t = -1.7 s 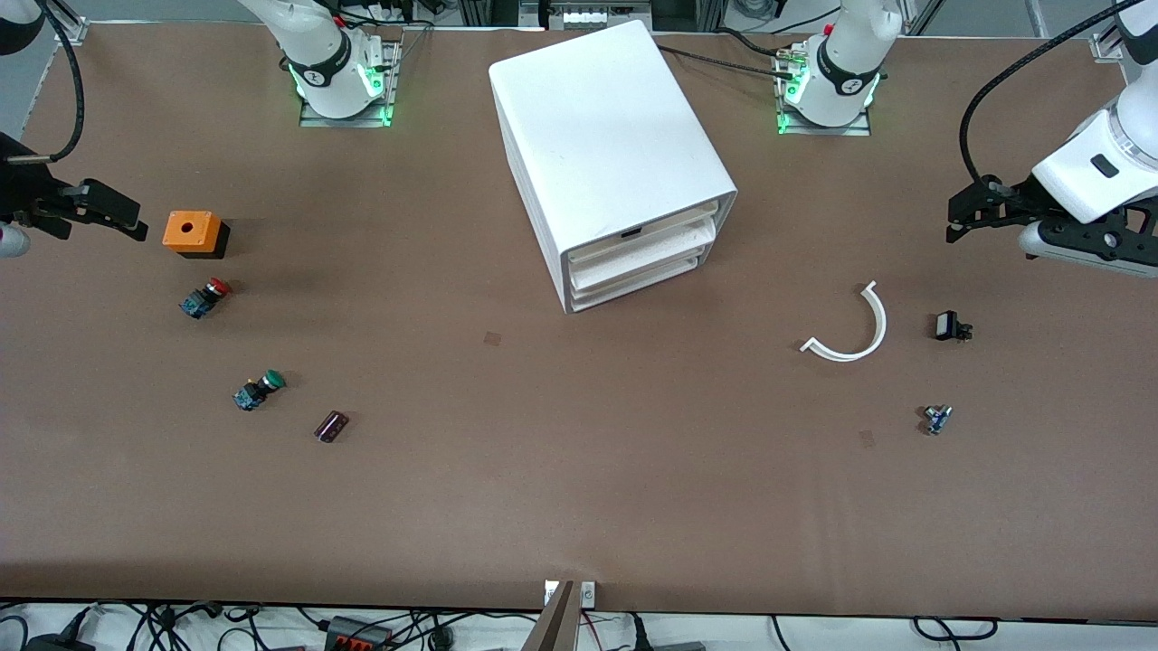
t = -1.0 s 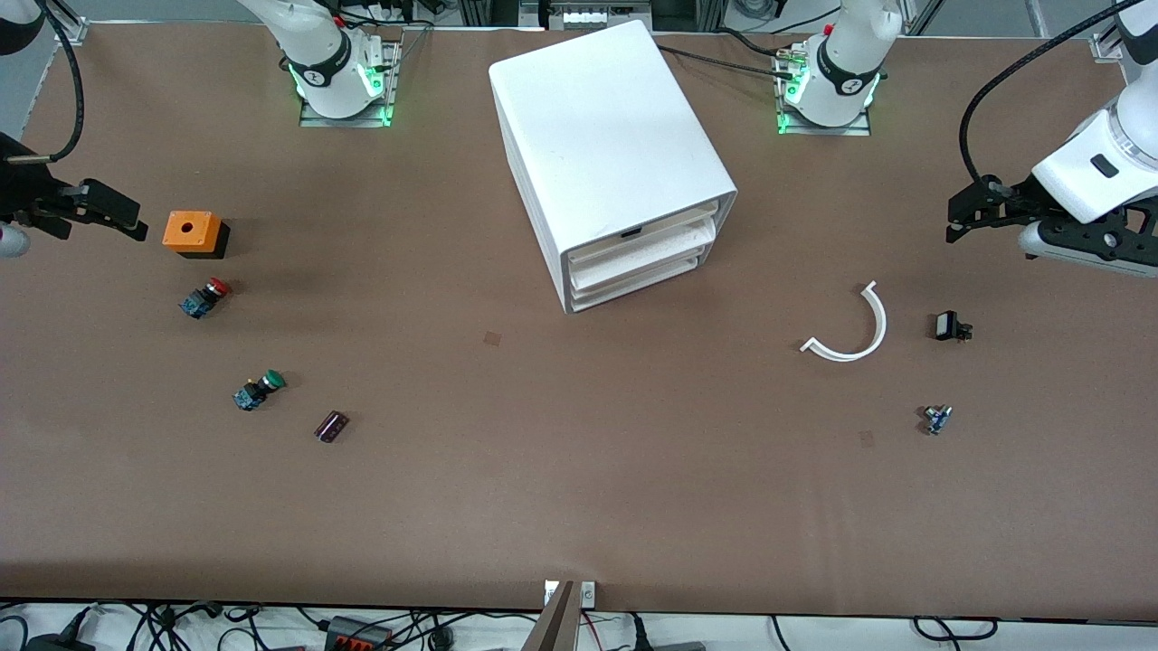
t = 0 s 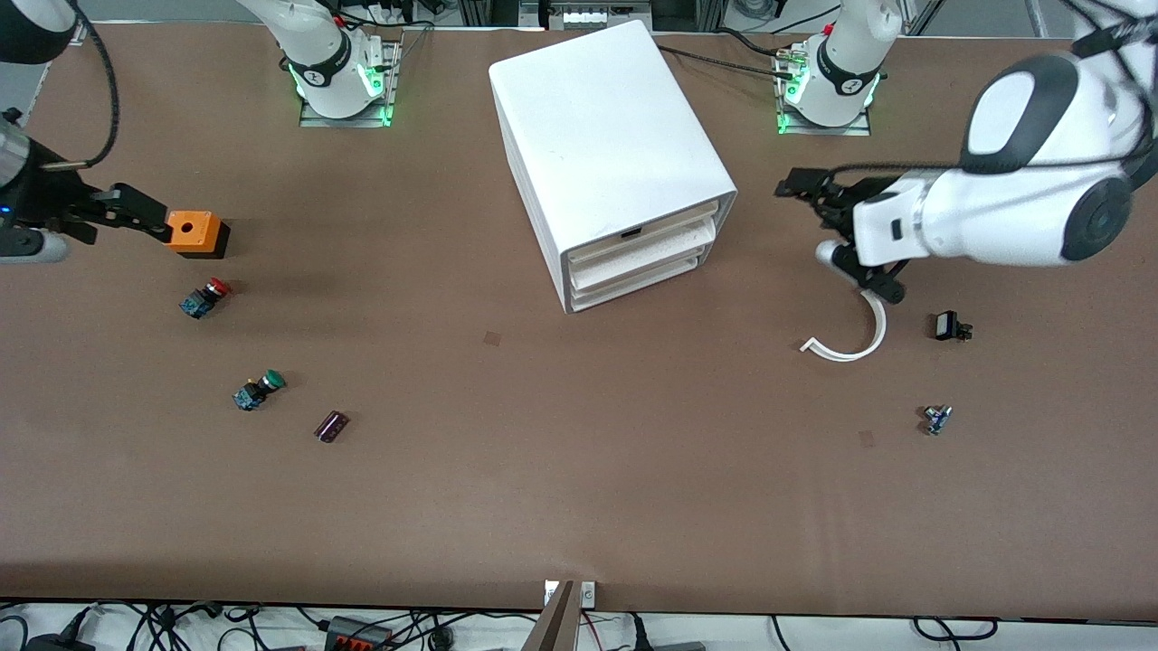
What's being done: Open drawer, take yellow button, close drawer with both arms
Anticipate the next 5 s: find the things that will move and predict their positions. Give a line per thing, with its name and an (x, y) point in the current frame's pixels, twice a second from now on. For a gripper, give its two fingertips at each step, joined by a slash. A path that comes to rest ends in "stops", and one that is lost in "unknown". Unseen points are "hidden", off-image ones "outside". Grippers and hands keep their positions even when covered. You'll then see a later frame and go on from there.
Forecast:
white drawer: (642, 237) (642, 237) (642, 237) (642, 237) (647, 244) (656, 256) (660, 264) stops
robot's left gripper: (777, 191)/(818, 221) (702, 238)/(727, 267) (684, 225)/(700, 254) (665, 220)/(676, 243) (662, 223)/(664, 229) (684, 264)/(686, 270) (695, 293)/(699, 307) (741, 272)/(757, 303) (786, 273)/(832, 299) (831, 300)/(891, 320) (851, 318)/(915, 320)
robot's right gripper: (98, 238)/(168, 237) (170, 263)/(236, 254) (185, 276)/(250, 267) (187, 282)/(252, 273) (192, 287)/(256, 278) (242, 303)/(305, 289) (349, 327)/(410, 306) (483, 342)/(543, 316) (585, 332)/(642, 301) (633, 319)/(685, 290) (629, 311)/(677, 285)

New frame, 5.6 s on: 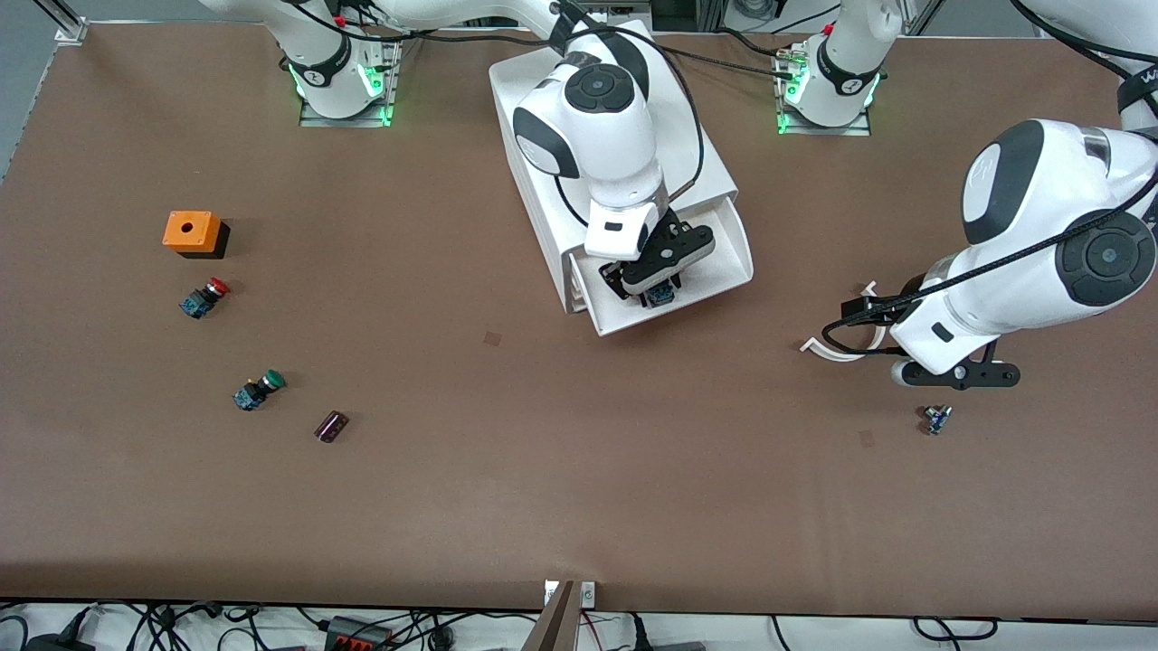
white drawer: (660, 266) (660, 266) (660, 266) (660, 266) (660, 266) (660, 266) (658, 261) (652, 252) (645, 237) stops
yellow push button: (653, 278) (653, 278) (653, 278) (640, 300) (577, 335) (470, 357) (401, 359) (371, 357) (373, 346) stops
robot's left gripper: (851, 319)/(915, 319) (851, 319)/(915, 319) (840, 318)/(902, 315) (833, 314)/(890, 308) (792, 359)/(846, 351) (714, 370)/(764, 359) (668, 341)/(718, 329) (642, 294)/(692, 284) (628, 271)/(678, 260) (629, 266)/(679, 255) (680, 301)/(733, 292)
robot's right gripper: (642, 305)/(674, 287) (643, 306)/(671, 290) (649, 305)/(671, 293) (653, 311)/(677, 298) (563, 360)/(591, 352) (463, 383)/(491, 381) (385, 376)/(411, 377) (347, 385)/(371, 383) (356, 366)/(379, 363) (360, 358)/(381, 352) (365, 356)/(387, 350)

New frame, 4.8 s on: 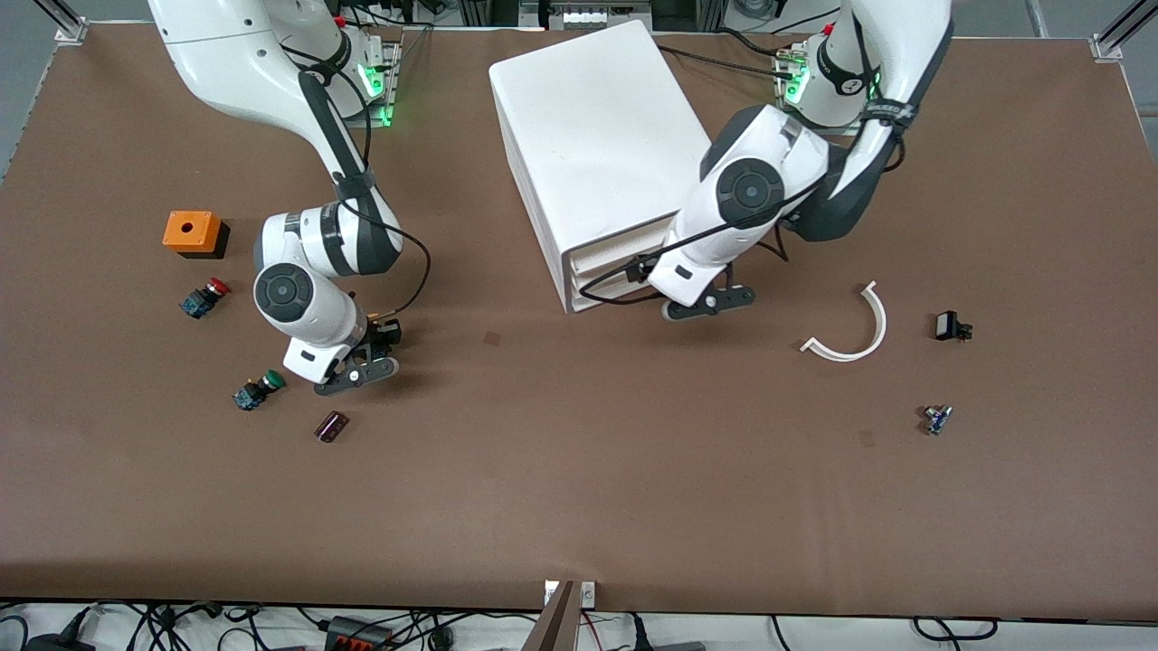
robot's left gripper: (641, 277)/(692, 267) (759, 318)/(819, 314) (865, 298)/(933, 303) (931, 256)/(1000, 266) (945, 245)/(1018, 255) (939, 241)/(1009, 250) (935, 222)/(1005, 229) stops
robot's right gripper: (363, 355)/(384, 348) (352, 360)/(392, 350) (312, 356)/(368, 344) (237, 346)/(303, 337) (155, 336)/(227, 334) (64, 316)/(137, 319) (15, 282)/(92, 285) (59, 269)/(132, 270) (58, 254)/(131, 255) stops

